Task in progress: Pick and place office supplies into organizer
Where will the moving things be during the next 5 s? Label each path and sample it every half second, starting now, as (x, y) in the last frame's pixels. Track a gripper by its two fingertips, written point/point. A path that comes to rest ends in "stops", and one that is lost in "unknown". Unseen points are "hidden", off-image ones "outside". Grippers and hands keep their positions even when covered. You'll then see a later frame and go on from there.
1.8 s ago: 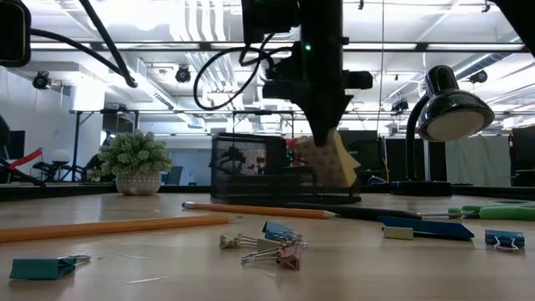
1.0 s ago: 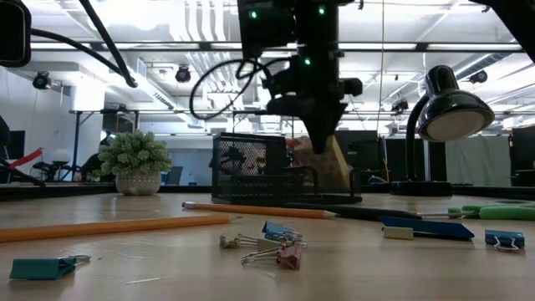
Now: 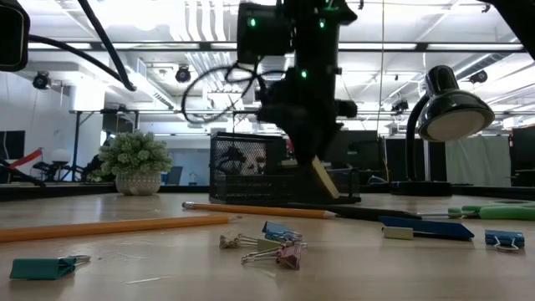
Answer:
yellow sticky note pad: (316, 177) (324, 195) stops
orange pencil: (109, 227) (109, 227) (109, 227) (109, 227) (109, 227) (109, 227) (109, 227) (109, 227) (109, 216) (109, 201) (108, 201)
robot's right gripper: (303, 170)/(312, 167) (296, 149)/(305, 147) (304, 100)/(312, 107) (301, 37)/(311, 54) (359, 49)/(372, 68) (257, 128)/(267, 137) (215, 187)/(221, 191) (217, 201)/(218, 202) (224, 211)/(225, 211) (226, 219)/(226, 219) (224, 219)/(225, 219)

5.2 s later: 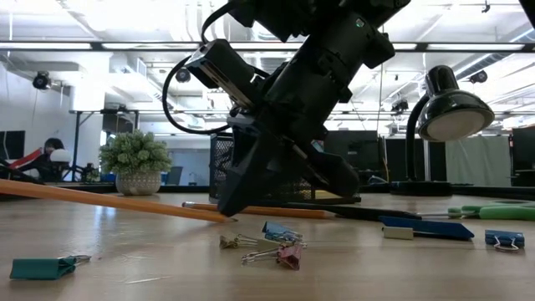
orange pencil: (107, 201) (106, 201) (106, 201) (106, 201) (106, 201) (106, 201) (143, 127) (181, 53) (191, 59) (197, 87) (206, 120)
robot's left gripper: outside outside outside outside outside outside outside outside (146, 23)/(147, 23) (154, 46)/(154, 45) (163, 71)/(168, 66)
robot's right gripper: (224, 219)/(224, 219) (220, 217)/(220, 217) (220, 217)/(220, 217) (220, 217)/(220, 217) (220, 217)/(220, 217) (219, 215)/(220, 215) (259, 57)/(263, 61) outside/(348, 6) (382, 16)/(388, 22) (388, 34)/(394, 40) (382, 31)/(388, 37)

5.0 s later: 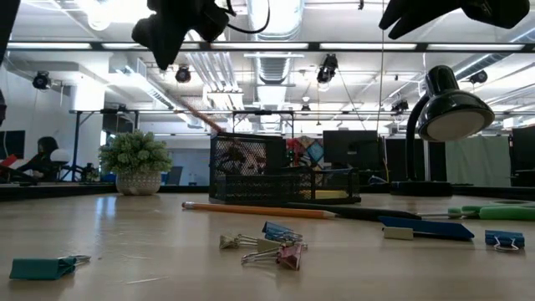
orange pencil: (206, 120) (232, 146) stops
black pen: (354, 212) (354, 212) (354, 212) (354, 212) (354, 212) (354, 212) (367, 212) stops
robot's left gripper: (163, 71)/(168, 66) outside outside (64, 91)/(81, 75) (69, 110)/(83, 97) (78, 109)/(93, 97) (82, 109)/(96, 98) (82, 109)/(96, 98) (82, 109)/(96, 98) (82, 109)/(96, 98) (80, 107)/(92, 95)
robot's right gripper: (382, 31)/(388, 37) (407, 45)/(412, 51) (369, 145)/(369, 153) (323, 171)/(323, 171) (330, 193)/(331, 193) (333, 201)/(333, 202) (320, 198)/(320, 198) (321, 218)/(321, 218) (330, 203)/(331, 203) (335, 214)/(335, 214) (326, 204)/(326, 204)

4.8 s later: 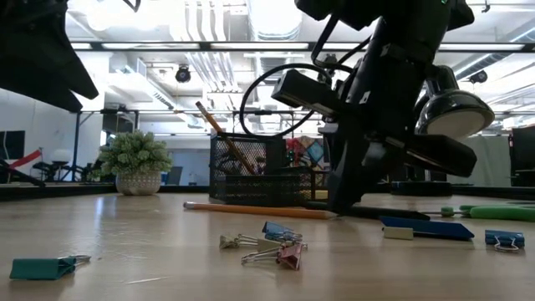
orange pencil: (262, 210) (264, 200) (260, 201) (248, 215) (248, 215) (257, 213) (256, 215) (234, 225) (234, 225) (265, 218) (300, 216)
robot's right gripper: (332, 213)/(332, 213) (326, 202)/(326, 202) (325, 222)/(325, 222) (332, 192)/(332, 192) (354, 203)/(355, 203) (348, 209)/(349, 209) (338, 218)/(338, 219) (340, 199)/(340, 199) (344, 206)/(344, 206) (339, 211)/(340, 211) (342, 204)/(342, 204)

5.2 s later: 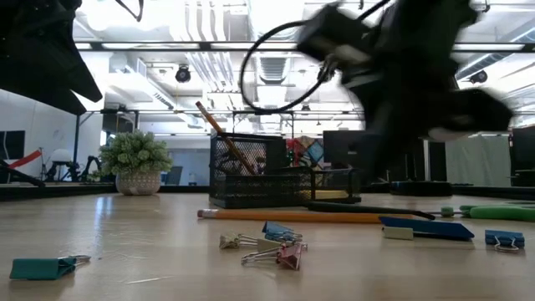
orange pencil: (308, 217) (308, 217) (307, 213) (307, 204) (306, 198) (303, 199) stops
robot's left gripper: (86, 112)/(99, 101) (86, 113)/(100, 102) (87, 113)/(100, 101) (87, 113)/(100, 101) (88, 112)/(99, 101) (166, 121)/(164, 115) (195, 143)/(182, 143) (204, 162)/(194, 164) (215, 173)/(208, 176) (213, 182)/(206, 186) (211, 183)/(209, 184)
robot's right gripper: (372, 178)/(372, 178) (414, 194)/(414, 194) (421, 207)/(421, 208) (406, 218)/(407, 218) stops

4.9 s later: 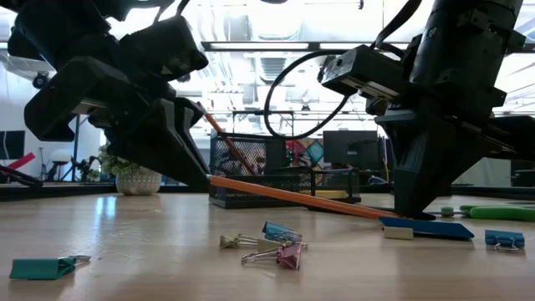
orange pencil: (303, 198) (288, 212) (288, 212) (288, 212) (287, 212) (286, 212) (292, 201) (294, 196) stops
robot's left gripper: (211, 183)/(209, 184) (202, 155)/(201, 155) (196, 144)/(196, 143) (195, 146)/(194, 145) (195, 146)/(194, 145) (189, 154)/(189, 153) (184, 160)/(183, 160) (197, 161)/(194, 163) (211, 166)/(204, 169) (217, 176)/(210, 178) (215, 183)/(213, 184)
robot's right gripper: (405, 220)/(405, 220) (384, 174)/(384, 174) (389, 192)/(390, 192) (375, 213)/(375, 213) (367, 204)/(367, 204) (375, 208)/(375, 208) (376, 215)/(377, 215) (377, 216)/(377, 217) stops

